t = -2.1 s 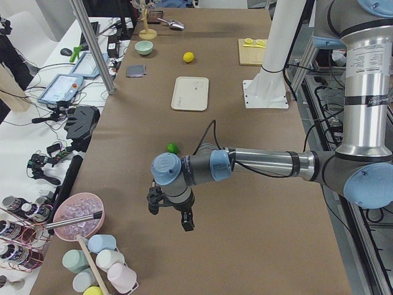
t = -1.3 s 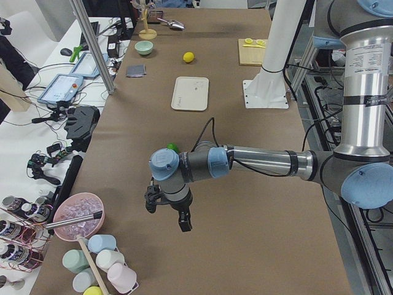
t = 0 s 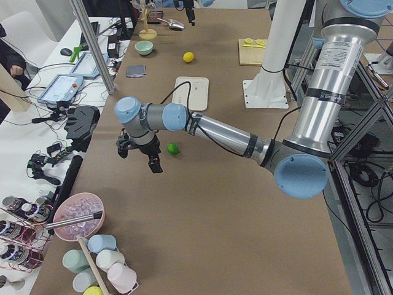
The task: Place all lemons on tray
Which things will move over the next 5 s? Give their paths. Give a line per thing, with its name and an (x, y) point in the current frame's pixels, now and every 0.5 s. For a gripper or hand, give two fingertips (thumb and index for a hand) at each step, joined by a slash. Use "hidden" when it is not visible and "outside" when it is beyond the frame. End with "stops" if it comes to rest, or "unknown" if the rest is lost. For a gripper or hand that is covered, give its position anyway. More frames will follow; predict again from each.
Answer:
yellow lemon: (189, 57) (189, 57) (189, 57) (189, 57) (189, 57) (188, 57) (187, 57) (182, 56) (184, 64) (187, 71) hidden
green lime: (173, 148) (173, 148) (173, 148) (173, 148) (173, 148) (173, 148) (174, 148) (174, 145) (169, 140) (165, 134) (164, 122)
left gripper: (157, 173)/(157, 168) (158, 161)/(157, 157) (158, 150)/(158, 146) (161, 149)/(161, 145) (165, 152)/(166, 148) (169, 155)/(169, 150) (171, 154)/(172, 149) (172, 151)/(173, 146) (167, 146)/(168, 141) (162, 139)/(163, 134) (161, 128)/(162, 123)
right gripper: (193, 26)/(192, 23) (194, 37)/(193, 34) (194, 49)/(194, 46) (193, 54)/(193, 50) (192, 56)/(192, 53) (191, 59)/(190, 55) (191, 60)/(189, 56) (186, 59)/(184, 55) (188, 67)/(186, 62) (189, 73)/(188, 68) (185, 71)/(184, 67)
person's hand: (12, 73)/(14, 77) (9, 56)/(10, 57) (5, 39)/(6, 37) (4, 35)/(5, 32) (4, 36)/(5, 33) (4, 36)/(4, 33) (4, 36)/(4, 33) (2, 40)/(3, 38) stops

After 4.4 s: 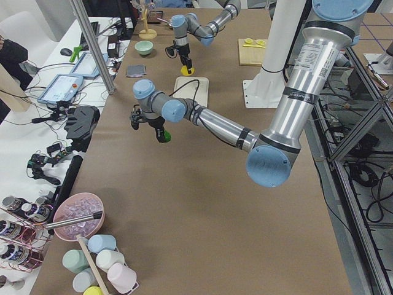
yellow lemon: (187, 71) hidden hidden hidden (186, 81) stops
green lime: (165, 136) (164, 125) (164, 113) (166, 103) (170, 95) (176, 94) (183, 93) (186, 94) (187, 95) stops
left gripper: (162, 142)/(163, 137) (162, 130)/(163, 125) (161, 119)/(162, 114) (164, 109)/(165, 104) (168, 100)/(169, 95) (175, 98)/(176, 94) (182, 97)/(183, 93) (187, 97)/(187, 93) (188, 99)/(188, 94) (186, 102)/(186, 97) (177, 109)/(177, 105)
right gripper: (190, 73)/(189, 69) (186, 71)/(185, 67) (182, 69)/(181, 66) (184, 59)/(183, 56) (189, 46)/(187, 43) (188, 36)/(187, 33) (188, 26)/(187, 23) (188, 21)/(187, 18) outside outside outside
person's hand: (1, 41)/(2, 39) (1, 41)/(2, 38) (1, 41)/(2, 38) (3, 36)/(3, 33) (6, 31)/(4, 26) (6, 30)/(3, 26) (7, 29)/(3, 25) (8, 29)/(3, 25) (9, 28)/(3, 25) (11, 35)/(7, 33) (21, 68)/(20, 70)

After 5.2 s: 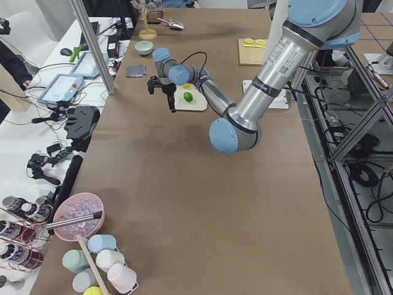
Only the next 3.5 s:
left gripper: (173, 112)/(173, 109) (173, 149)/(173, 145) (174, 186)/(173, 182) (177, 220)/(176, 215) (196, 239)/(196, 234) (209, 249)/(208, 244) (213, 251)/(212, 245) (217, 251)/(216, 245)

